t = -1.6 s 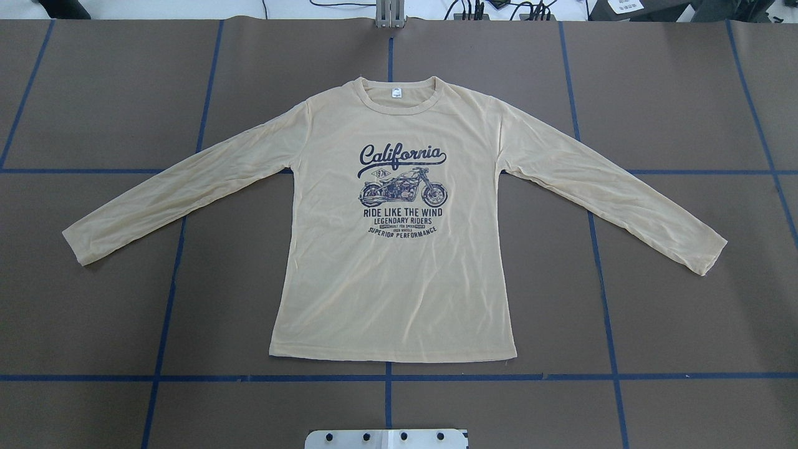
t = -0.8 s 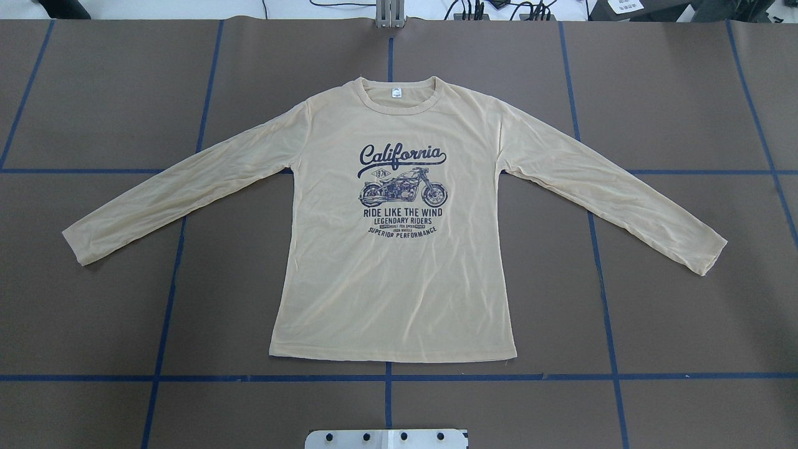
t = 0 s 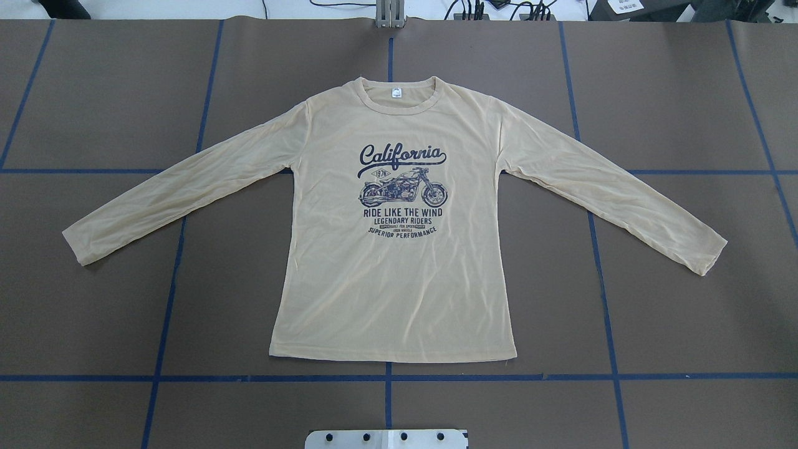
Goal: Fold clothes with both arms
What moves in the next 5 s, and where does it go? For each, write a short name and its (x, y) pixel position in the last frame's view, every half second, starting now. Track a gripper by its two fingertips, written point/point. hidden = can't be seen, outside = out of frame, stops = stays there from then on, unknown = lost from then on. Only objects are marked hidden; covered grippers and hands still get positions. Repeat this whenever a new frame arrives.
beige long-sleeve shirt: (395, 216) (395, 216) (395, 216) (395, 216) (395, 216) (395, 216) (395, 216) (393, 215) (389, 213) (380, 212) (369, 213)
robot's right gripper: outside (767, 146)/outside (720, 203)/(764, 198) (715, 229)/(752, 226) (700, 239)/(731, 235) (701, 240)/(724, 238) (707, 238)/(708, 238) (684, 197)/(685, 197) (601, 109)/(602, 109) (466, 86)/(468, 86) (348, 96)/(350, 96)

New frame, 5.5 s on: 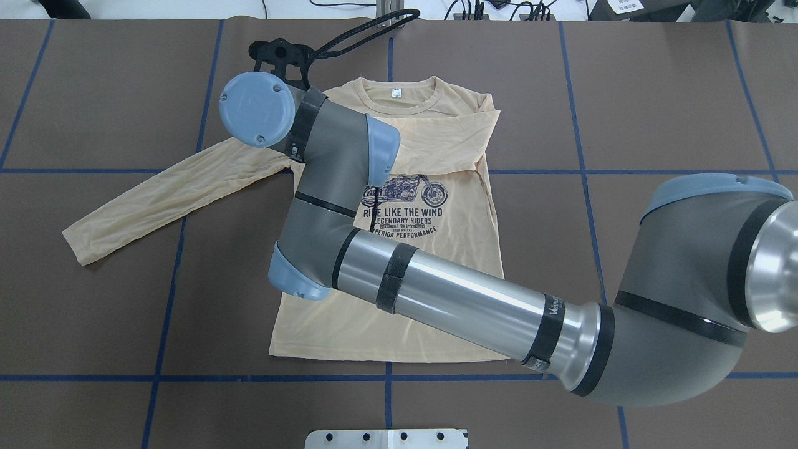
robot's left gripper: outside outside outside outside/(11, 140) outside/(36, 187) (33, 214)/(71, 220) (52, 217)/(81, 220) (64, 220)/(88, 223) (65, 224)/(89, 227) (70, 228)/(88, 231) (79, 231)/(80, 231)
robot's right gripper: (296, 123)/(297, 123) (265, 118)/(285, 121) (281, 86)/(331, 92) (411, 76)/(465, 76) (599, 109)/(653, 100) (727, 145)/(778, 133) (748, 149)/outside stops

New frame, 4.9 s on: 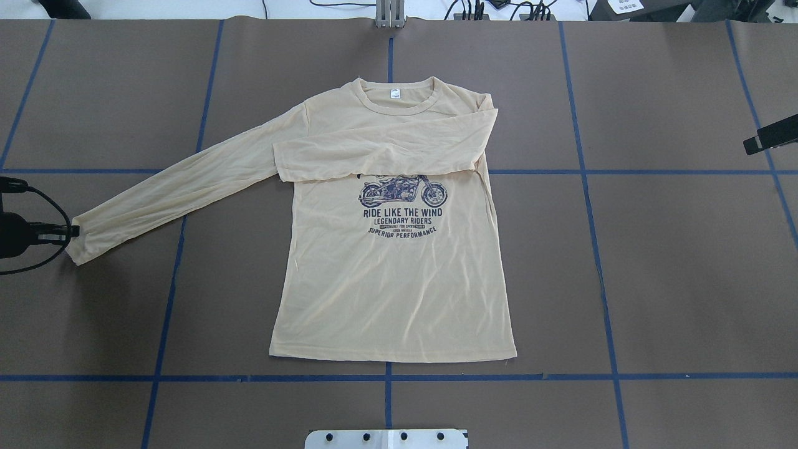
beige long-sleeve shirt: (363, 217) (364, 217) (371, 217) (378, 217) (384, 218) (389, 220) stops
robot's left gripper: (77, 230)/(81, 231) (86, 228)/(86, 228) (144, 186)/(144, 186) (239, 124)/(240, 124) (348, 78)/(349, 78) (425, 101)/(426, 101) (460, 116)/(460, 115) (469, 114)/(496, 96) (473, 131)/(519, 110) (391, 170)/(441, 158) (272, 224)/(322, 221)
robot's right gripper: (748, 148)/outside (748, 148)/outside (747, 147)/(797, 137) (746, 146)/(796, 136) (744, 145)/(795, 135) (744, 144)/(794, 134) (744, 144)/(794, 134) (743, 143)/(794, 133) (724, 140)/(774, 134) (652, 161)/(702, 160) (571, 216)/(622, 218)

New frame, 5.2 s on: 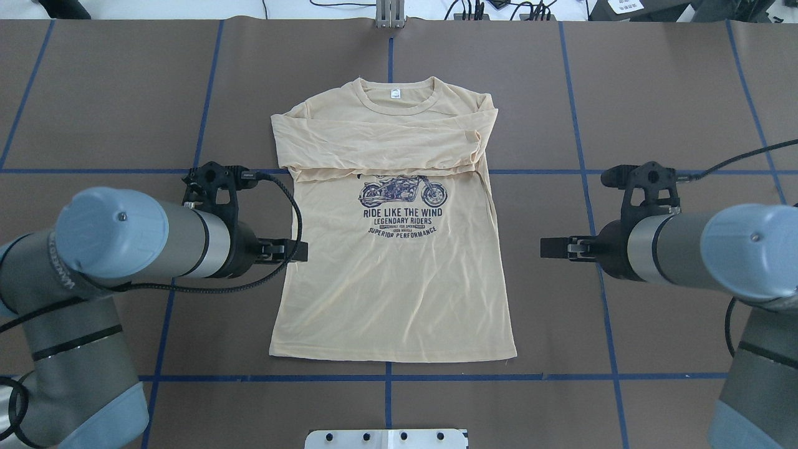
robot's left gripper: (254, 254)/(303, 254) (240, 321)/(288, 321) (251, 339)/(293, 339) (262, 342)/(295, 343) (268, 345)/(293, 345) (281, 344)/(283, 344) (284, 343)/(285, 343) stops
robot's right gripper: (546, 247)/(597, 248) (527, 279)/(577, 279) (526, 280)/(577, 280) (525, 280)/(576, 280) (525, 280)/(576, 280) (525, 281)/(576, 281) (511, 300)/(561, 300) (497, 325)/(540, 324) (497, 344)/(527, 342) (500, 351)/(524, 350) (502, 352)/(521, 350)

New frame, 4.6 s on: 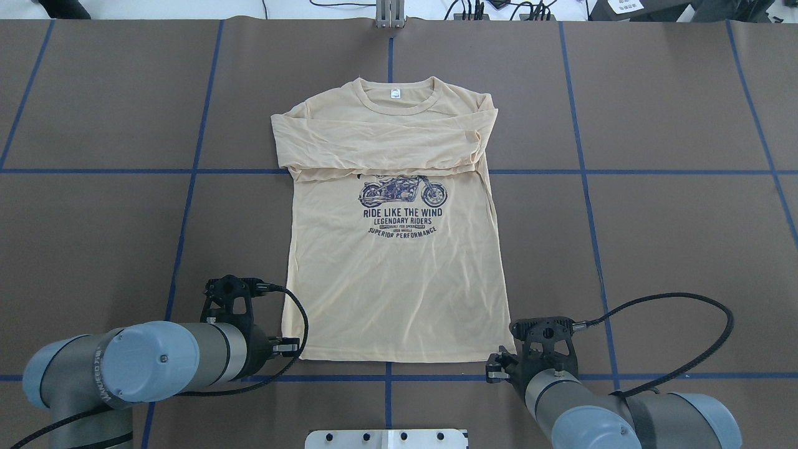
beige long-sleeve shirt: (391, 221) (391, 221) (391, 221) (391, 221) (391, 249) (388, 292) (385, 276) (383, 248) (381, 239) stops
robot's left gripper: (286, 343)/(287, 343) (287, 343)/(288, 343) (288, 343)/(289, 343) (290, 343)/(291, 343) (286, 366)/(288, 366) (254, 408)/(256, 408) (271, 342)/(273, 342) (269, 251)/(270, 251) (261, 216)/(263, 215) (271, 200)/(272, 200) (272, 194)/(273, 194)
robot's right gripper: (501, 352)/(523, 350) (502, 351)/(519, 350) (507, 351)/(511, 350) (506, 346)/(507, 346) (522, 340)/(523, 340) (551, 387)/(552, 387) (518, 311)/(519, 311) (512, 216)/(513, 216) (486, 179)/(487, 179) (473, 166)/(474, 166) (470, 166)/(472, 166)

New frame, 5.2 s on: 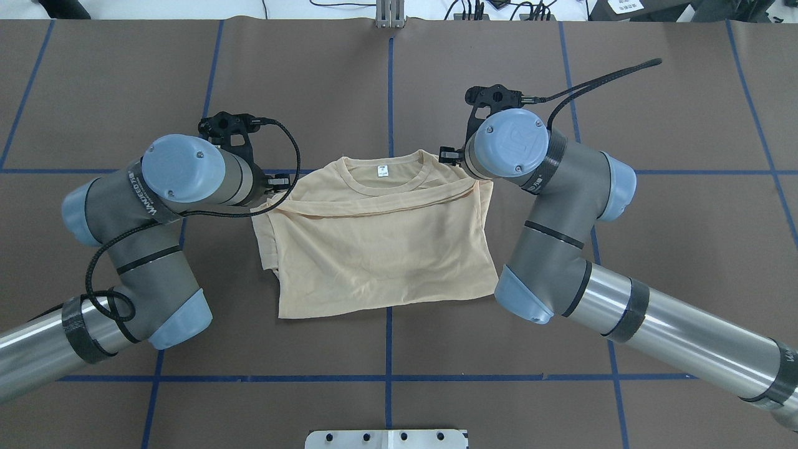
beige long-sleeve shirt: (379, 234) (379, 234) (379, 234) (379, 234) (379, 234) (379, 234) (379, 234) (379, 232) (362, 226) (332, 212) (319, 201)
robot's left gripper: (266, 188)/(273, 187) (232, 181)/(273, 181) (226, 233)/(272, 231) (255, 298)/(298, 294) (269, 311)/(299, 308) (278, 317)/(302, 315) (291, 317)/(293, 317) (283, 302)/(283, 302) (247, 258)/(247, 258) (209, 171)/(209, 171) (241, 97)/(241, 97)
robot's right gripper: (463, 162)/(479, 164) (461, 144)/(507, 147) (492, 133)/(539, 132) (496, 130)/(543, 129) (496, 130)/(543, 129) stops

